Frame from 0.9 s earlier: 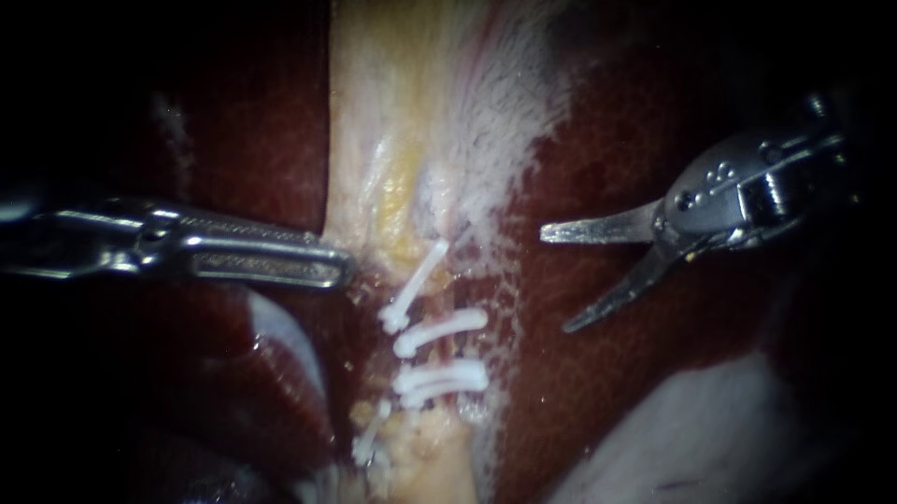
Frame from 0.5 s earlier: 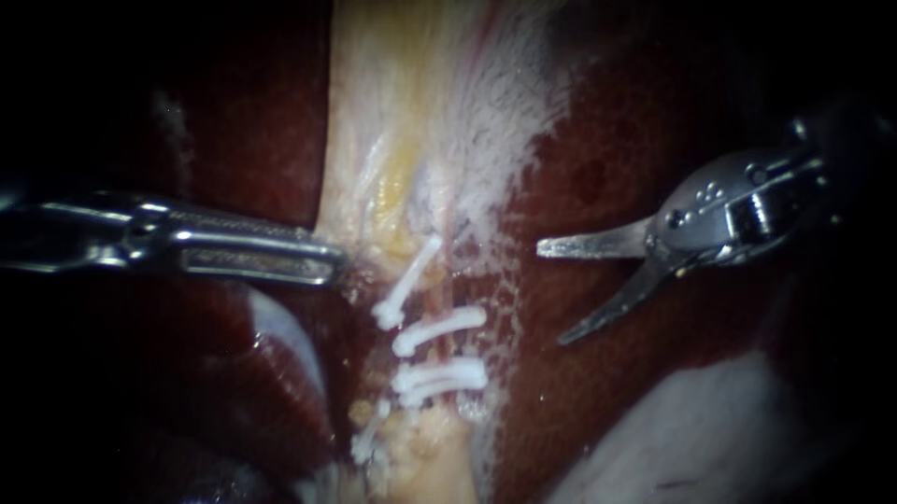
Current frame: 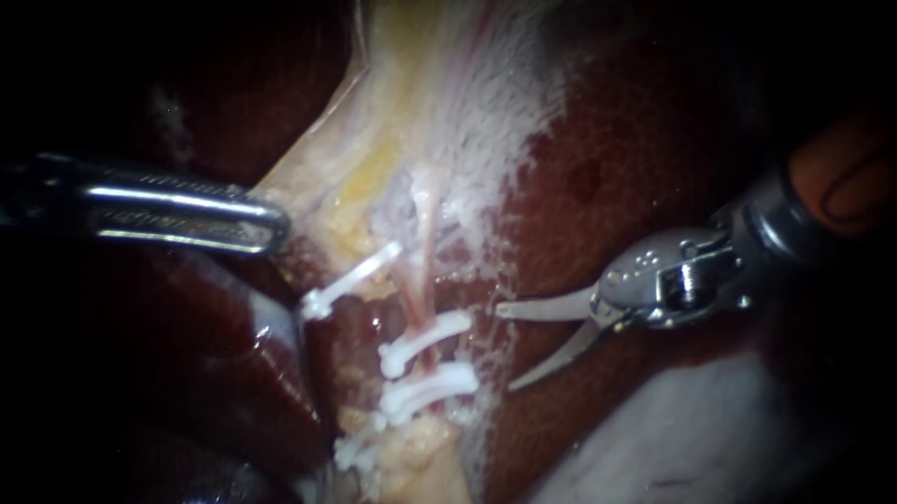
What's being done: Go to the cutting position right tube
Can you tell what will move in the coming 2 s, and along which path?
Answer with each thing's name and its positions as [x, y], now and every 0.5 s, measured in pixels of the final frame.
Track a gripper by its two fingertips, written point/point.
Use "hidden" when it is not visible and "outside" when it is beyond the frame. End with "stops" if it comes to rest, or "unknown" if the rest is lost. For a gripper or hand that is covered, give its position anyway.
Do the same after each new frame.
right gripper: [496, 309]/[510, 388] [455, 311]/[461, 384] [431, 327]/[433, 380] [411, 341]/[410, 380] [402, 346]/[401, 384]

